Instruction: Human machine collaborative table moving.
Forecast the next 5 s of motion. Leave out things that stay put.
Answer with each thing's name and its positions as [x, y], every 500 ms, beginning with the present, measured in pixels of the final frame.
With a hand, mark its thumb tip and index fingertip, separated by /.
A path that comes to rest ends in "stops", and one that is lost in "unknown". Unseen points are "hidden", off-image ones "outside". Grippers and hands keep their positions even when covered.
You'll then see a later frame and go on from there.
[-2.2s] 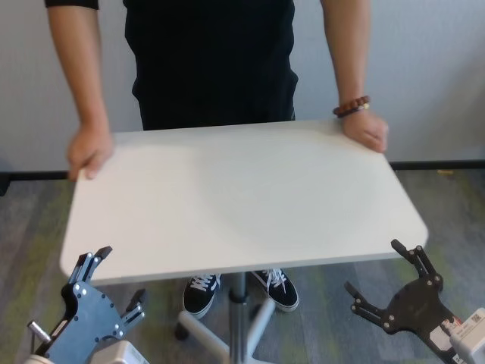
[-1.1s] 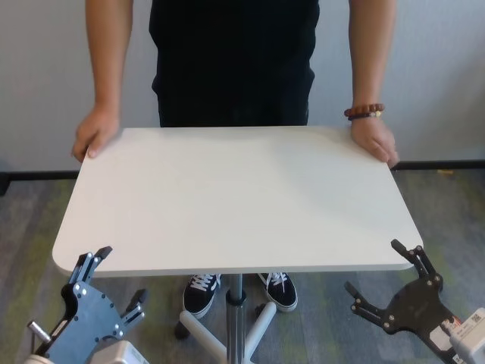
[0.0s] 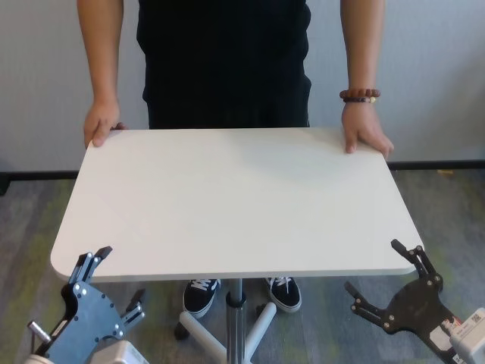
white rolling table: [236, 212] [237, 211] [238, 211] [235, 214] [228, 219] [229, 222] [231, 225] stops
hand on the left: [97, 145]/[87, 148] [100, 143]/[91, 146] [102, 142]/[93, 145] [96, 144]/[87, 148] [86, 148]/[77, 152] [87, 151]/[78, 155] [88, 154]/[79, 158] stops
hand on the right: [350, 152]/[386, 157] [351, 153]/[389, 159] [352, 153]/[390, 161] [349, 153]/[387, 161] [346, 155]/[382, 164] [348, 159]/[385, 168] [351, 162]/[388, 171] [351, 163]/[388, 172] [350, 162]/[386, 171] stops
robot's left gripper: [118, 267] [129, 283] [121, 295] [116, 315] [129, 284] [143, 288] [148, 285] [145, 289] [141, 292] [148, 291] [145, 290]
robot's right gripper: [373, 272] [352, 281] [367, 302] [362, 326] [370, 316] [364, 316] [363, 312] [361, 316] [360, 308] [351, 303] [351, 288]

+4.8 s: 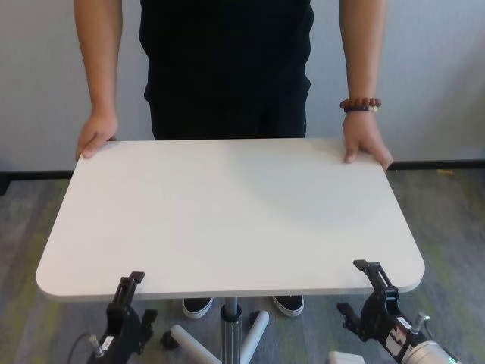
robot's right gripper: [351, 292] [350, 284] [350, 285] [351, 284] [351, 281] stops

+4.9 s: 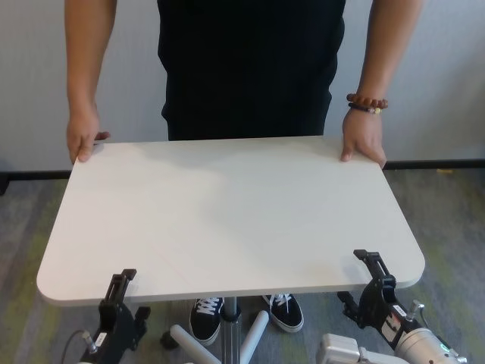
robot's left gripper: [138, 288] [133, 288] [136, 284] [139, 284] [139, 280] stops

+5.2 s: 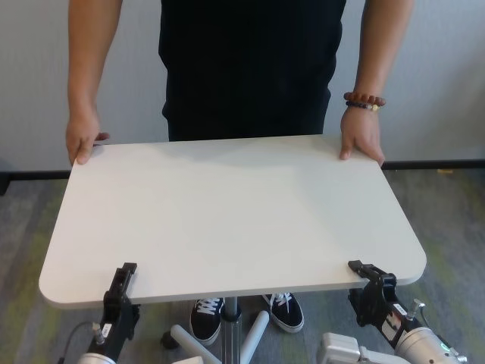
hand on the left: [81, 162]/[73, 166] [81, 162]/[73, 166] [81, 162]/[73, 166] [81, 162]/[73, 166] [81, 162]/[73, 166] [81, 163]/[72, 166] [78, 167]/[69, 172] [76, 180]/[64, 187] [79, 189]/[62, 194] stops
hand on the right: [344, 158]/[381, 165] [344, 158]/[381, 165] [344, 158]/[381, 165] [344, 158]/[381, 165] [344, 158]/[381, 165] [344, 158]/[381, 165] [356, 162]/[383, 167] [375, 169]/[385, 170] stops

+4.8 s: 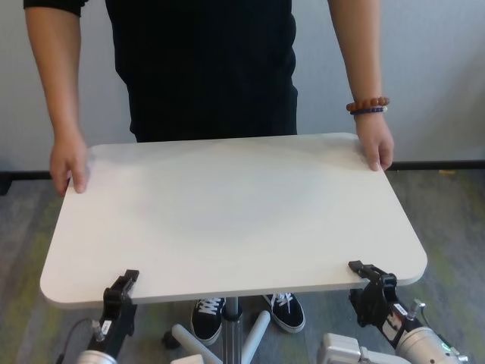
white rolling table: [230, 224] [231, 222] [230, 218] [230, 214] [231, 208] [234, 199] [240, 192] [239, 187] [238, 183] [237, 180] [239, 177]
hand on the left: [80, 191]/[62, 195] [82, 189]/[63, 192] [80, 186]/[62, 189] [80, 181]/[62, 184] [81, 174]/[62, 177] [84, 163]/[66, 166] [92, 151]/[74, 154] [94, 143]/[75, 145] [96, 140]/[78, 142] [98, 137]/[80, 138] [103, 130]/[86, 131]
hand on the right: [375, 169]/[385, 169] [376, 166]/[386, 166] [374, 162]/[384, 162] [374, 158]/[384, 159] [374, 152]/[384, 152] [376, 143]/[387, 144] [381, 137]/[394, 139] [379, 131]/[392, 132] [376, 126]/[389, 127] stops
robot's left gripper: [137, 277] [142, 270] [145, 266] [147, 258] [150, 249] [157, 238] [162, 226] [166, 220] [168, 216] [171, 209] [175, 202]
robot's right gripper: [352, 279] [352, 273] [351, 269] [352, 263] [351, 255] [350, 242] [346, 234] [340, 228] [335, 222] [327, 216] [328, 216]

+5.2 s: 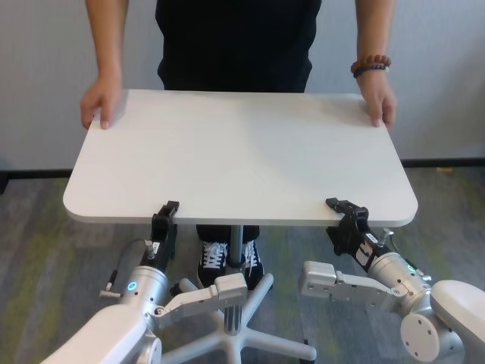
white rolling table: [240, 176] [243, 179] [244, 183] stops
hand on the left: [105, 127]/[87, 129] [109, 130]/[91, 132] [111, 136]/[93, 137] [110, 138]/[93, 139] [109, 140]/[92, 141] [109, 139]/[92, 142] [110, 137]/[93, 142] [111, 134]/[94, 142] [109, 123]/[98, 134] [108, 120]/[99, 131] [108, 119]/[98, 130]
hand on the right: [377, 125]/[389, 127] [378, 128]/[390, 128] [377, 131]/[390, 133] [375, 133]/[387, 134] [373, 134]/[385, 136] [372, 134]/[385, 136] [373, 132]/[385, 136] [373, 131]/[386, 135] [371, 127]/[384, 130] [370, 125]/[382, 127] [368, 123]/[381, 125]
robot's left gripper: [176, 202] [181, 206] [186, 211] [186, 214] stops
robot's right gripper: [329, 218] [328, 222] [329, 225] [326, 229] stops

